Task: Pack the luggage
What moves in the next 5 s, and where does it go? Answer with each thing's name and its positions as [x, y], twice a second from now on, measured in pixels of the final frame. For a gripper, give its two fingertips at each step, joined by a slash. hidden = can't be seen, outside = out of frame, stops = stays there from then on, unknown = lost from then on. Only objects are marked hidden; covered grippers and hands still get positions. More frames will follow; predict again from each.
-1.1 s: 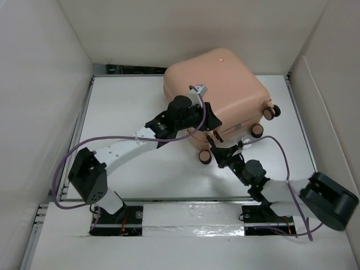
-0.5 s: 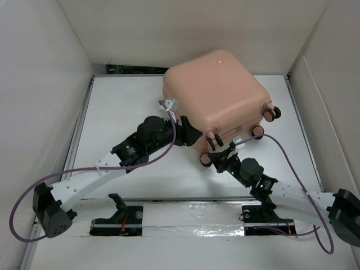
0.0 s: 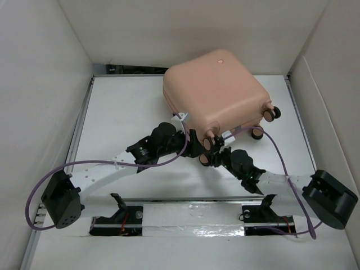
pink hard-shell wheeled suitcase: [217, 98] [217, 97] [217, 96] [217, 95] [219, 94] [221, 93] [222, 92] [220, 94] [218, 97] stops
robot's left gripper: [195, 146]/[205, 149] [198, 144]/[206, 146] [198, 143]/[206, 146] [198, 137]/[205, 139] [220, 136]/[227, 138] [225, 138]/[233, 139] [219, 133]/[235, 135] [178, 122]/[192, 122] [179, 149]/[184, 149] [195, 144]/[203, 147] [200, 139]/[208, 142]
robot's right gripper: [204, 150]/[209, 147] [205, 142]/[206, 142] [201, 141]/[206, 140] [204, 137]/[204, 137] [213, 144]/[213, 144] [204, 142]/[204, 142] [203, 142]/[203, 142] [203, 146]/[203, 146] [191, 154]/[198, 151] [221, 133]/[240, 129] [219, 141]/[234, 134]

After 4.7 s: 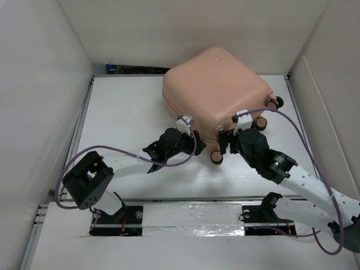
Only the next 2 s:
pink hard-shell wheeled suitcase: [218, 97] [218, 96] [219, 95] [218, 98] [212, 103]
robot's left gripper: [197, 141]/[205, 144] [203, 138]/[209, 141] [207, 140]/[209, 141] [189, 136]/[194, 137] [151, 122]/[168, 122]
robot's right gripper: [220, 138]/[238, 132] [220, 140]/[230, 135] [222, 139]/[231, 134] [217, 143]/[225, 138] [200, 156]/[208, 148]

